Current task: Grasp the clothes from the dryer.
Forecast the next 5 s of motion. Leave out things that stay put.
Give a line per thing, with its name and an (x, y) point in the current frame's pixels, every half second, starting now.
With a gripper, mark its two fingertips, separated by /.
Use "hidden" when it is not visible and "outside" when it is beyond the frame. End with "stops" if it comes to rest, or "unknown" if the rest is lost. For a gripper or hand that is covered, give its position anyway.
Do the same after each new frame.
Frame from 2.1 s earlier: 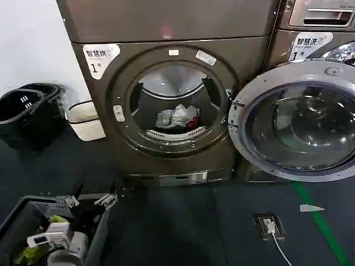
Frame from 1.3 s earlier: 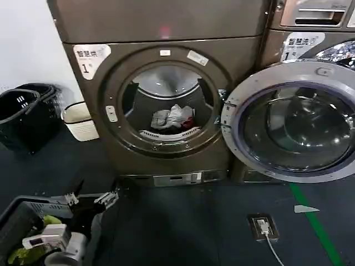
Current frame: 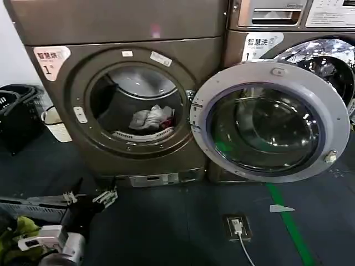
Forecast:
gray, white and red clothes: (152, 119) (151, 121) (150, 123) (149, 127) (147, 132) (147, 137) (147, 144) (144, 152) (143, 158) (142, 164) (142, 165)
black two-finger gripper: (83, 177)/(115, 176) (83, 175)/(116, 174) (83, 173)/(117, 172) (84, 172)/(117, 171) (85, 172)/(118, 170) (86, 171)/(119, 170) (87, 171)/(119, 171) (87, 171)/(121, 171) (89, 170)/(121, 171) (90, 170)/(122, 171) (102, 150)/(130, 152)

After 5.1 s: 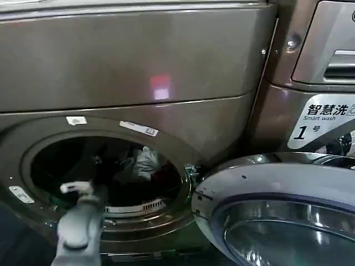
gray, white and red clothes: (142, 165) (142, 165) (142, 165) (142, 165) (141, 166) (141, 166) (141, 166) (144, 161) (146, 157) hidden hidden
black two-finger gripper: (105, 145)/(132, 147) (107, 146)/(133, 148) (109, 147)/(134, 149) (110, 149)/(135, 151) (113, 156)/(136, 159) (116, 163)/(138, 167) (126, 165)/(137, 167) (132, 158)/(136, 159) (132, 143)/(136, 144) (129, 136)/(134, 137) (126, 139)/(131, 140)

